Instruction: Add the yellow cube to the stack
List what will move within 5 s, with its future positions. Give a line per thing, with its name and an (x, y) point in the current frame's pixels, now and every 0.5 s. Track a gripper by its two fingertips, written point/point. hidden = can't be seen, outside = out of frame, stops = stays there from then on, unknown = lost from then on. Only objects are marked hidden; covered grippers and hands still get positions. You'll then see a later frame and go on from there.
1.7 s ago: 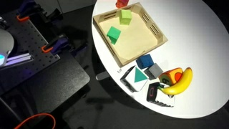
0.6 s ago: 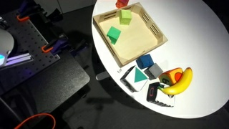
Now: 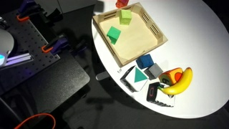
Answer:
black robot gripper: outside outside outside outside outside outside outside outside (125, 5)/(145, 12) (122, 9)/(142, 13) (119, 13)/(138, 16)

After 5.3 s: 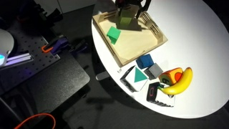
black robot gripper: (119, 16)/(137, 18) (119, 19)/(136, 20) (121, 18)/(135, 18) (123, 18)/(135, 17) (124, 20)/(135, 19) outside outside outside outside outside outside

